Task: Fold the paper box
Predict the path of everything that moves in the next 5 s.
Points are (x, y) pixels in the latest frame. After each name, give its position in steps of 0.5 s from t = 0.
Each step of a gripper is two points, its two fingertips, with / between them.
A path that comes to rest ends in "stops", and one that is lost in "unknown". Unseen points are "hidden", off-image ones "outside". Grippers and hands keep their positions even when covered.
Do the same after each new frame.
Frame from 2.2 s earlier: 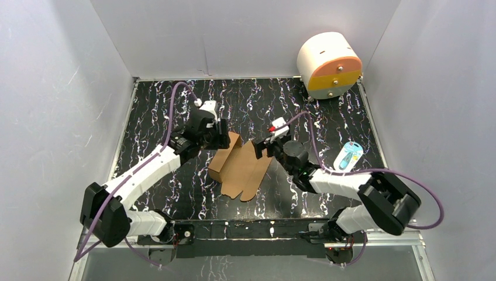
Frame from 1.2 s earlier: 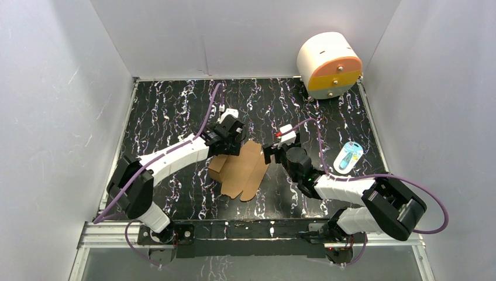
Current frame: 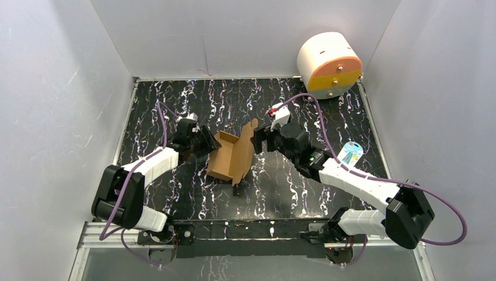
brown cardboard box: (232, 155) (226, 159) (219, 160) (221, 161) (226, 159) (228, 149) (229, 145) stops
robot's left gripper: (212, 150)/(220, 146) (206, 160)/(217, 153) (199, 170)/(211, 162) (196, 171)/(207, 163) (179, 149)/(196, 144) (176, 135)/(195, 134) (182, 121)/(199, 125) (185, 123)/(201, 129) (194, 121)/(205, 128) (200, 126)/(203, 128) (199, 126)/(201, 126)
robot's right gripper: (252, 137)/(271, 129) (236, 132)/(255, 124) (216, 147)/(235, 137) (218, 145)/(229, 139) (232, 138)/(232, 138) (236, 130)/(236, 130) (232, 131)/(233, 120) (256, 124)/(262, 111) (252, 127)/(256, 118) (252, 125)/(252, 124) (251, 124)/(251, 124)

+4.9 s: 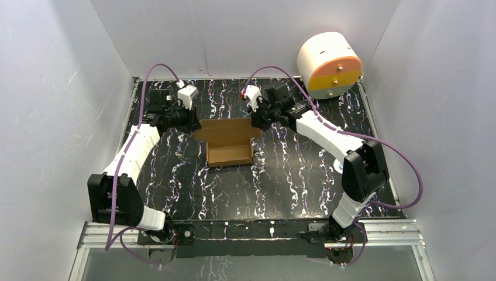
robot's left gripper: (199, 126)/(201, 126) (204, 131)/(206, 131) (206, 129)/(211, 129) (195, 127)/(208, 130) (187, 128)/(200, 133) (199, 126)/(208, 134) (203, 128)/(206, 130) (208, 125)/(210, 125) (202, 124)/(210, 127) (193, 126)/(202, 132) (198, 132)/(204, 137)
robot's right gripper: (252, 124)/(252, 124) (251, 126)/(251, 126) (251, 126)/(255, 125) (257, 132)/(269, 121) (259, 132)/(267, 118) (257, 133)/(262, 122) (258, 132)/(259, 129) (255, 130)/(255, 130) stops

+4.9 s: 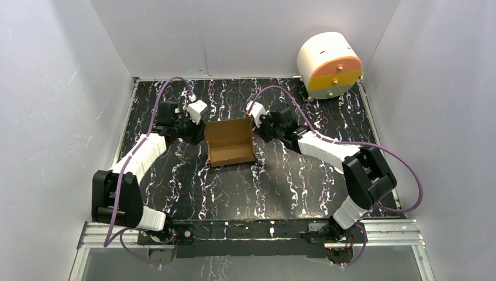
brown cardboard box: (230, 142) (230, 139) (234, 136) (235, 138) (234, 142) (234, 147) (235, 152) (237, 154) (237, 157) (236, 162) (235, 162)
robot's left gripper: (197, 132)/(204, 137) (203, 132)/(204, 133) (211, 128)/(212, 128) (214, 128)/(215, 128) (213, 137)/(214, 137) (213, 144)/(215, 144) (213, 147)/(214, 147) (215, 148)/(217, 148) (216, 149)/(218, 149) (214, 154)/(217, 154) (208, 159)/(215, 159)
robot's right gripper: (255, 131)/(255, 131) (256, 131)/(256, 131) (258, 126)/(258, 126) (257, 128)/(257, 128) (256, 135)/(256, 135) (254, 142)/(263, 140) (248, 143)/(268, 133) (237, 137)/(247, 117) (239, 142)/(240, 137) (243, 149)/(243, 149) (240, 156)/(240, 156)

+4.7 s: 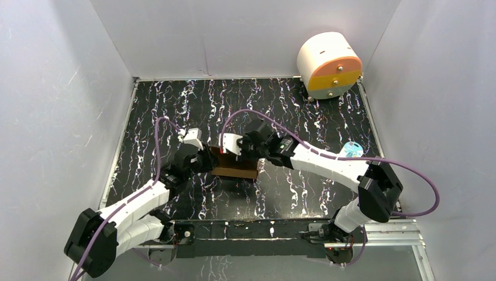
robot's left gripper: (213, 158)/(217, 158) (202, 163)/(209, 162) (194, 163)/(201, 161) (198, 144)/(210, 142) (208, 144)/(220, 143) (211, 156)/(220, 154) (214, 160)/(221, 159) (209, 161)/(218, 160) (196, 153)/(213, 149) (178, 144)/(200, 140) (175, 147)/(195, 143)
robot's right gripper: (241, 151)/(241, 151) (241, 161)/(241, 161) (245, 170)/(246, 159) (244, 164)/(254, 146) (258, 153)/(272, 145) (258, 162)/(270, 157) (259, 162)/(265, 160) (258, 160)/(266, 156) (249, 167)/(259, 152) (241, 187)/(242, 165) (239, 173)/(237, 156)

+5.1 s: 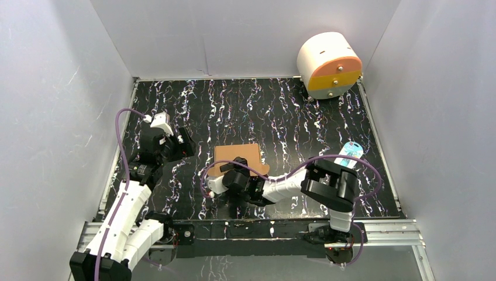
robot's left gripper: (176, 148)/(195, 143) (178, 147)/(197, 143) (177, 143)/(196, 139) (177, 146)/(196, 141) (192, 156)/(206, 150) (202, 168)/(213, 160) (212, 172)/(222, 166) (211, 169)/(220, 163) (204, 159)/(217, 153) (209, 171)/(219, 163) (216, 172)/(224, 164)
robot's right gripper: (239, 171)/(237, 158) (237, 163)/(237, 161) (233, 154)/(233, 154) (239, 161)/(239, 160) (242, 180)/(241, 163) (248, 155)/(253, 137) (254, 140)/(262, 130) (257, 150)/(264, 145) (256, 156)/(262, 153) (259, 157)/(262, 157) (263, 157)/(263, 157)

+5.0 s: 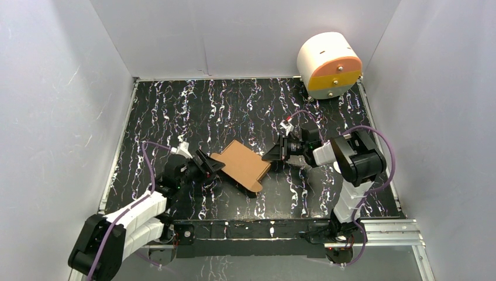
brown cardboard box: (242, 166) (250, 155) (257, 150) (255, 149) (250, 152) (247, 155) (247, 155) (247, 155) (247, 155) (247, 156) (240, 155)
robot's left gripper: (216, 172)/(224, 164) (220, 165)/(227, 158) (230, 159)/(236, 154) (239, 154)/(245, 151) (240, 160)/(246, 157) (235, 161)/(241, 159) (215, 149)/(227, 148) (205, 130)/(221, 134) (190, 134)/(205, 136) (178, 133)/(194, 132) (175, 132)/(191, 131)
robot's right gripper: (263, 157)/(263, 157) (267, 159)/(268, 159) (269, 154)/(272, 154) (260, 144)/(265, 142) (246, 144)/(251, 139) (240, 147)/(242, 139) (251, 131)/(260, 120) (252, 148)/(262, 131) (245, 159)/(251, 140) (244, 164)/(247, 148) (239, 161)/(238, 149)

